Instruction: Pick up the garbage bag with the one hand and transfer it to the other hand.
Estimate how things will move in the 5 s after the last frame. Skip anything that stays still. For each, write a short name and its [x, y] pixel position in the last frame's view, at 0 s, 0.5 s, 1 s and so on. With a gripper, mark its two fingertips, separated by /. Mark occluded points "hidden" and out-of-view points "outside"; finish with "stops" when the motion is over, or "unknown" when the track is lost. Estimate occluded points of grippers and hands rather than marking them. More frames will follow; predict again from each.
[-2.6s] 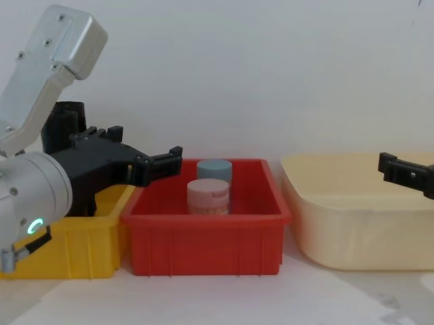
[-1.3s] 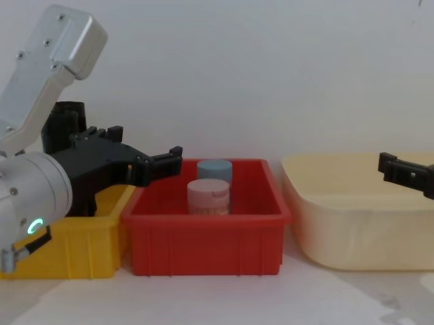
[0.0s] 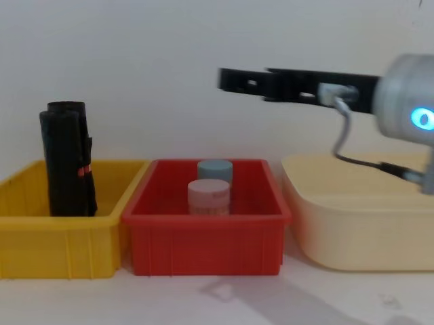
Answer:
left gripper: outside outside outside [12, 102]/[0, 104] [26, 116]/[22, 115] [40, 130]/[45, 126] [57, 142]/[67, 135] [80, 150]/[85, 141] [84, 154]/[88, 144] [84, 153]/[87, 144] [81, 153]/[84, 146]
right gripper: [220, 79]/[232, 83] [168, 86]/[183, 88] [148, 102]/[164, 103] [128, 118]/[144, 117] [137, 129]/[152, 127] [146, 139]/[160, 136] [155, 150]/[168, 146] [166, 163]/[177, 158] [178, 178]/[189, 172] [179, 189]/[190, 182] [179, 196]/[188, 189]

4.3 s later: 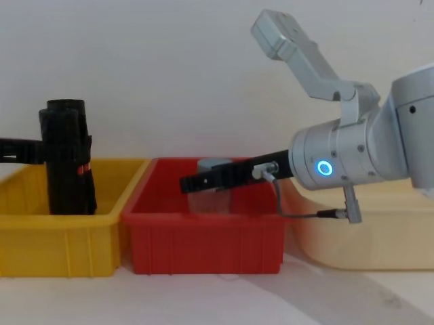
black garbage bag roll: [66, 173] [65, 173] [60, 171] [60, 171] [60, 171] [70, 123] [107, 45] [177, 11] [260, 7] [309, 5] [323, 4]
pink-lidded toothpick jar: [209, 215] [209, 215] [207, 215] [206, 215] [206, 215] [207, 174] [237, 91] [312, 60] [385, 96] [418, 158] [417, 190]
left gripper: [84, 154]/[88, 144] [83, 153]/[86, 145] [79, 152]/[81, 147] [78, 152]/[81, 147] [78, 152]/[81, 147] [84, 107]/[86, 102] [116, 18]/[118, 16] outside outside outside outside
right gripper: [180, 186]/[191, 179] [177, 195]/[189, 188] [181, 196]/[188, 191] [180, 197]/[187, 192] [180, 197]/[187, 192] [181, 151]/[188, 148] [212, 71]/[218, 69] [287, 40]/[293, 39] [360, 68]/[366, 67] [394, 87]/[399, 85] [376, 67]/[382, 67]

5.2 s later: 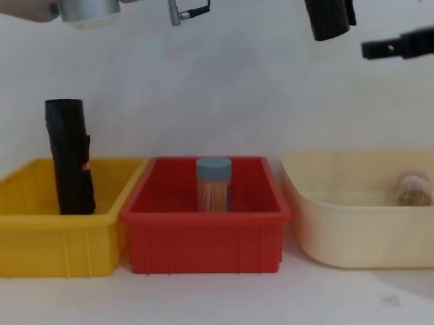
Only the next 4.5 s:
black garbage bag roll: [326, 4] [327, 4] [328, 4] [325, 3] [318, 3] [314, 4] [336, 6] [381, 19] [411, 83] [427, 175]
pink-lidded toothpick jar: [414, 190] [416, 190] [418, 190] [418, 190] [417, 190] [417, 190] [417, 190] [417, 190] [409, 190] [397, 190]
right gripper: [362, 50]/[368, 52] [314, 17]/[323, 20] [293, 8]/[303, 10] [285, 11]/[294, 13] [286, 11]/[294, 12] [286, 11]/[294, 13] [308, 15]/[315, 16] [353, 27]/[362, 25] [381, 40]/[389, 35] [395, 50]/[398, 43]

